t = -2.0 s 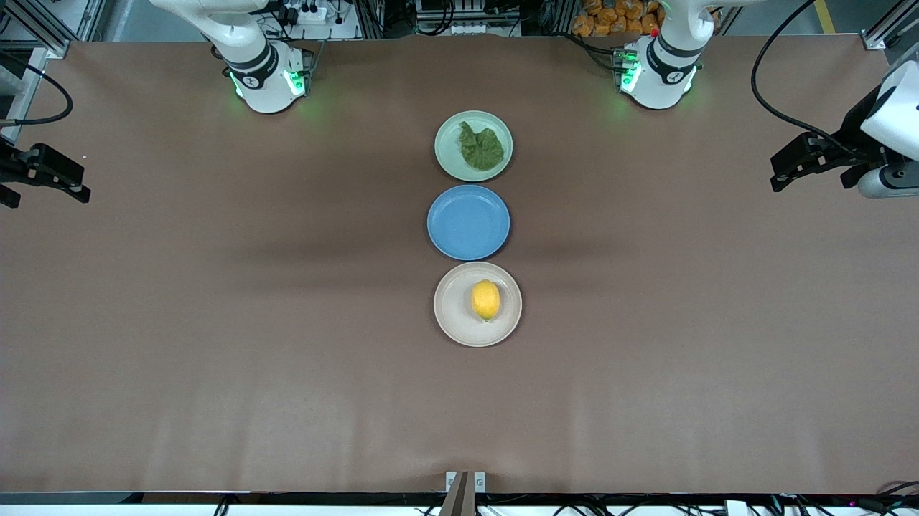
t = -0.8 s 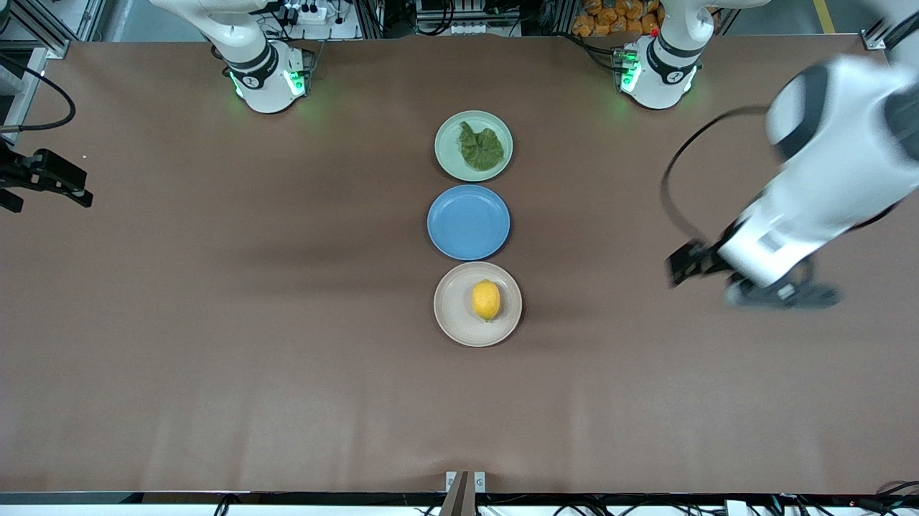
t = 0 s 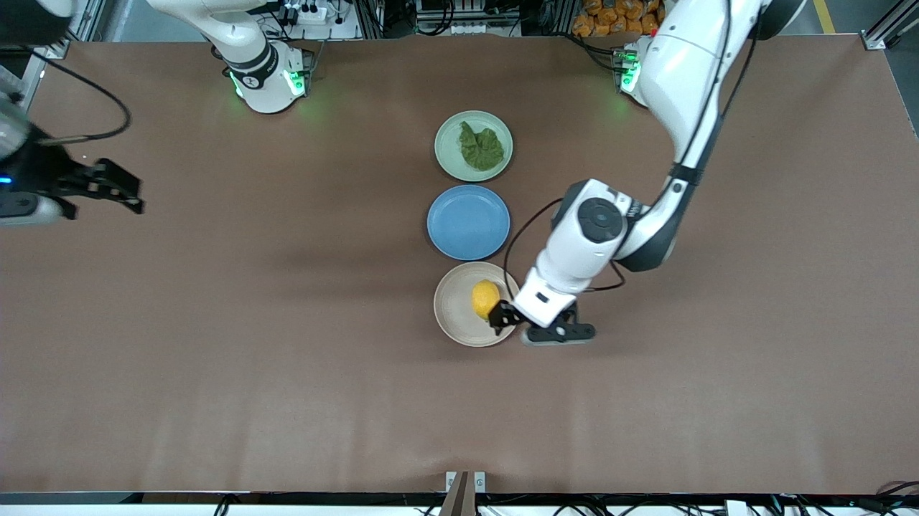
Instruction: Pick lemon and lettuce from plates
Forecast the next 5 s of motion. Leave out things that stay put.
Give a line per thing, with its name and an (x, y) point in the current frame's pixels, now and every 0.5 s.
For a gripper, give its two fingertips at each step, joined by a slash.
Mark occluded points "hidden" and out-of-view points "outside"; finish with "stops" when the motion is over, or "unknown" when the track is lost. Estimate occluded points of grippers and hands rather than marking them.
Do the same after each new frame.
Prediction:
yellow lemon: (485, 300) hidden hidden hidden hidden (602, 284) (651, 288) (659, 298) stops
robot's left gripper: (497, 331)/(538, 329) (477, 312)/(515, 311) (472, 306)/(509, 306) (469, 303)/(504, 302) (479, 309)/(505, 308) (582, 304)/(613, 305) (633, 301)/(660, 299) (646, 311)/(672, 308) (640, 313)/(667, 311) (641, 320)/(678, 316) (661, 309)/(707, 306)
robot's right gripper: (80, 214)/(141, 209) (216, 200)/(270, 201) (340, 187)/(387, 191) (410, 165)/(452, 168) (432, 149)/(471, 152) (442, 154)/(478, 158) (452, 153)/(486, 156) (456, 147)/(490, 149) (457, 145)/(490, 148) (469, 146)/(489, 147) (479, 151)/(481, 151)

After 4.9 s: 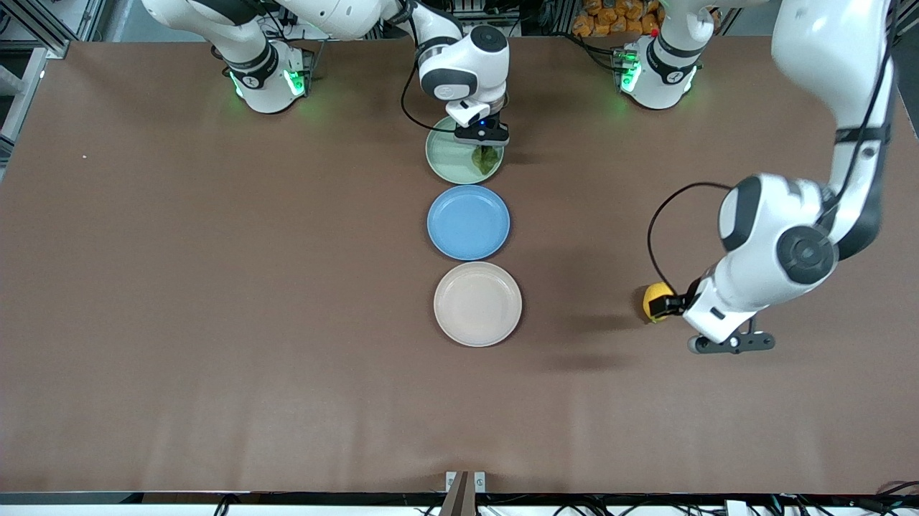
green lettuce leaf: (485, 153) (484, 160) (468, 165) (422, 193) (337, 253) (253, 272) (216, 282) stops
robot's left gripper: (658, 313)/(702, 310) (712, 275)/(767, 270) (748, 241)/(808, 234) (773, 224)/(835, 217) (784, 212)/(847, 205) stops
robot's right gripper: (479, 150)/(481, 150) (482, 157)/(483, 157) (463, 155)/(464, 155) (413, 181)/(415, 181) (329, 236)/(331, 236) (242, 260)/(244, 260) (207, 268)/(209, 268) (214, 264)/(216, 264) (212, 270)/(220, 270) (180, 277)/(217, 276) (142, 263)/(187, 262)

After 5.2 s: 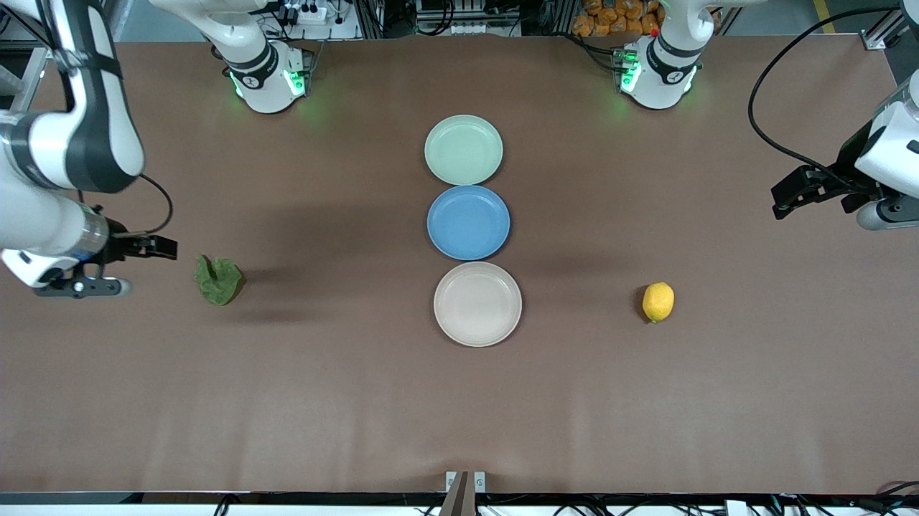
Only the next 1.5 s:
robot's right gripper: (124, 255)/(171, 254) (56, 231)/(114, 231) outside/(62, 171) outside/(56, 148)

